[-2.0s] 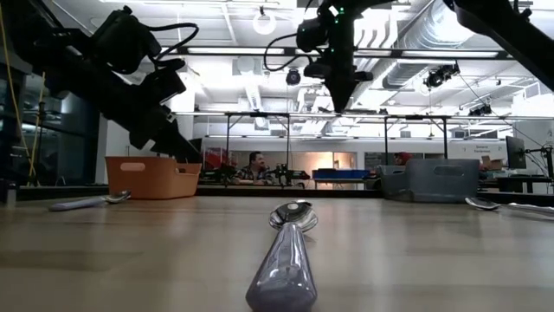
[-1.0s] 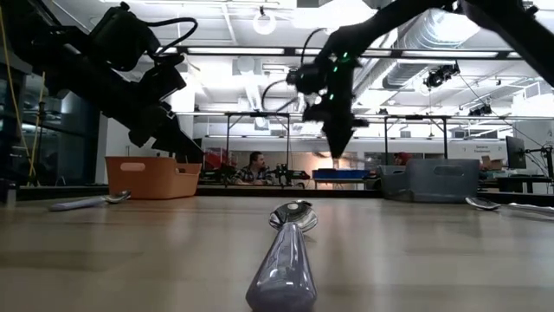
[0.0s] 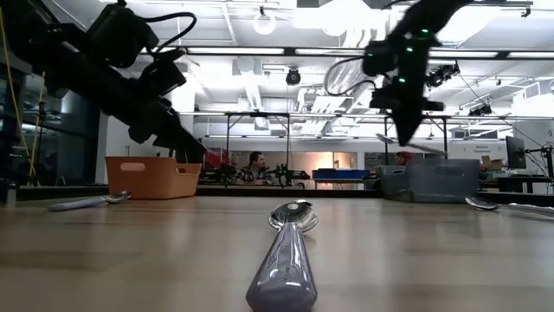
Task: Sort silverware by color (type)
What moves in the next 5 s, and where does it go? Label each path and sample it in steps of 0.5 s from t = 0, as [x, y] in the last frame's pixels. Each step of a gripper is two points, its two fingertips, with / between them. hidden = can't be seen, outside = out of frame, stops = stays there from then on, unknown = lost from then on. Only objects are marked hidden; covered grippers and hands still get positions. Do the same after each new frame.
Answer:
metal spoon with pale handle: [410, 146] [418, 152] [426, 158] hidden hidden hidden hidden hidden hidden hidden hidden
robot's right gripper: [402, 146]/[402, 146] [422, 175]/[422, 175] [410, 166]/[412, 166] [384, 138]/[386, 139] [329, 113]/[329, 113] [334, 111]/[334, 111] [336, 113]/[336, 113] [336, 114]/[336, 114] [334, 110]/[334, 110] [324, 93]/[324, 93] [342, 88]/[342, 88]

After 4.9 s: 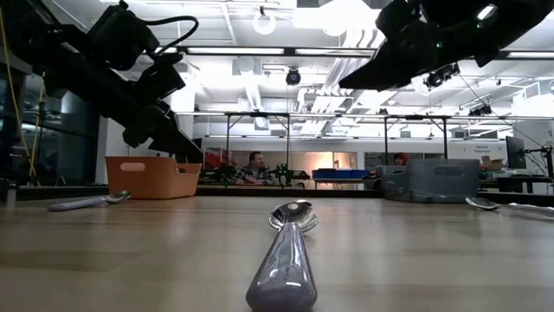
robot's left gripper: [202, 155]/[202, 155] [203, 155]/[203, 155] [203, 154]/[203, 154] [203, 154]/[203, 154] [206, 150]/[206, 150] [222, 129]/[221, 129] [176, 152]/[174, 151] [137, 169]/[135, 169] [92, 157]/[91, 156] [82, 159]/[79, 156] [51, 182]/[51, 180]
robot's right gripper: [340, 84]/[340, 84] [344, 79]/[344, 79] [346, 71]/[346, 71] [345, 73]/[345, 73] [351, 53]/[351, 53] [353, 57]/[353, 57] [344, 80]/[344, 80] [359, 58]/[359, 58] [380, 37]/[380, 37] [380, 39]/[380, 39] [381, 42]/[381, 42]

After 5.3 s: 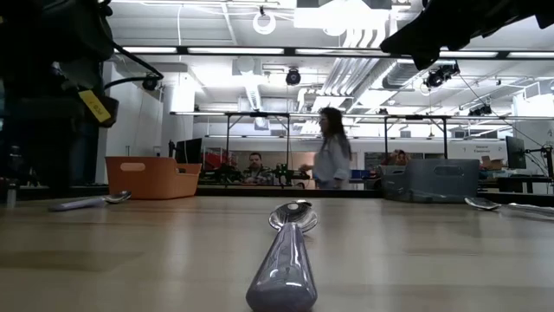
robot's left gripper: [64, 195]/[66, 194] [102, 183]/[105, 181] [95, 187]/[97, 187] [93, 190]/[96, 189] [85, 202]/[87, 202] [79, 207]/[78, 207] [79, 201]/[78, 201] [91, 197]/[90, 194] [108, 192]/[112, 190] [102, 205]/[101, 208] [89, 210]/[89, 210]

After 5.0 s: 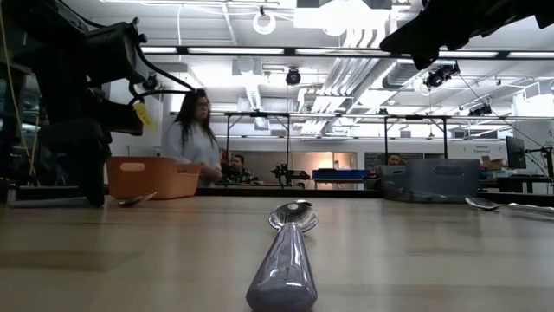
spoon with purple handle: [84, 202] [91, 194] [103, 208] [110, 217] [111, 217] [122, 210] [144, 194] [196, 103] [223, 44] [233, 32] [246, 27]
robot's left gripper: [89, 210]/[89, 210] [112, 190]/[112, 190] [148, 156]/[148, 156] [122, 137]/[94, 130] [123, 192]/[93, 193] [123, 221]/[96, 225] [129, 214]/[127, 214] [221, 92]/[220, 92] [233, 11]/[233, 11] outside [235, 2]/[234, 1]
robot's right gripper: [382, 45]/[382, 45] [381, 49]/[381, 49] [346, 84]/[345, 88] [338, 89]/[337, 97] [339, 86]/[337, 94] [340, 83]/[337, 91] [340, 82]/[337, 91] [337, 71]/[334, 80] [262, 43]/[272, 63] [210, 23]/[229, 38] [219, 33]/[222, 35]

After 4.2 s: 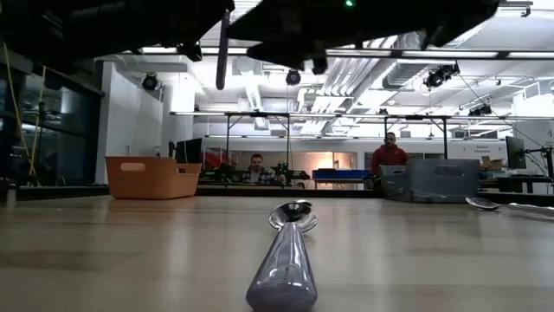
spoon with purple handle: [225, 35] [238, 30] [252, 25] [305, 26] [474, 44] hidden hidden hidden hidden hidden hidden
robot's left gripper: [233, 3]/[233, 3] outside [236, 6]/[234, 2] [232, 41]/[229, 34] [226, 54]/[223, 47] [226, 55]/[223, 47] [226, 55]/[223, 47] [226, 62]/[222, 54] [211, 111]/[206, 107] [222, 123]/[220, 120] [208, 139]/[204, 137]
robot's right gripper: [229, 33]/[247, 52] [215, 30]/[226, 38] [220, 33]/[222, 34] [271, 15]/[272, 17] [503, 31]/[503, 36] outside outside outside [549, 59]/[548, 60] [341, 145]/[341, 146] [311, 170]/[301, 167]

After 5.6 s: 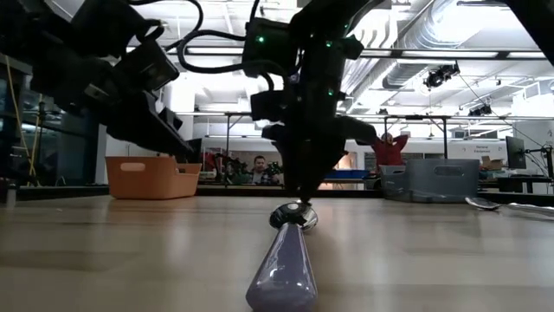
spoon with gray handle: [298, 207] [293, 210] [308, 197] [307, 176] [276, 153] [255, 142] [251, 138] [256, 135] [236, 132] [184, 139] [166, 146]
robot's left gripper: [191, 156]/[187, 154] [194, 152]/[189, 150] [193, 154]/[189, 151] [206, 142]/[203, 131] [215, 134]/[214, 110] [218, 139]/[218, 116] [241, 143]/[240, 118] [228, 155]/[227, 152] [221, 146]/[221, 145] [146, 133]/[146, 133] [140, 161]/[141, 161]
robot's right gripper: [304, 199]/[293, 196] [308, 215]/[301, 213] [312, 214]/[312, 214] [332, 178]/[332, 178] [291, 156]/[291, 156] [274, 147]/[274, 147] [270, 144]/[270, 144] [269, 142]/[269, 142] [274, 107]/[274, 96] [289, 67]/[289, 65] [296, 76]/[296, 76]

